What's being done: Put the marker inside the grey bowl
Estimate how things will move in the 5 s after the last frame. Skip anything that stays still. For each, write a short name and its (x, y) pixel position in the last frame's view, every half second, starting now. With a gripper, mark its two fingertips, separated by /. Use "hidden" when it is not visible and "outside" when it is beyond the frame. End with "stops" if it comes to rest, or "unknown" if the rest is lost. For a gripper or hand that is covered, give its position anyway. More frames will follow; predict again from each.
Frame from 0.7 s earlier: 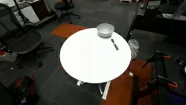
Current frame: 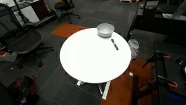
gripper: (147, 13)/(146, 20) (135, 10)/(126, 15) (129, 8)/(116, 12) (132, 13)/(118, 15) (135, 20)/(120, 21) (132, 24)/(119, 26) (130, 30)/(118, 31) (126, 32)/(115, 34) (123, 35)/(113, 37) (122, 39)/(112, 40) (120, 39)/(110, 41)

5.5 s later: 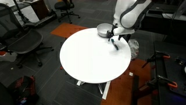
teal marker: (115, 44) (115, 44) (115, 44) (114, 44) (114, 40) (112, 33) (109, 26) (107, 28) (105, 30) stops
gripper: (119, 40)/(109, 41) (118, 40)/(109, 42) (115, 42)/(111, 42) (114, 42)/(112, 42) (114, 38)/(112, 38) (111, 29)/(109, 30) (108, 21)/(106, 21) (106, 19)/(104, 19) (105, 23)/(103, 23) (108, 23)/(101, 24) (108, 21)/(99, 22)

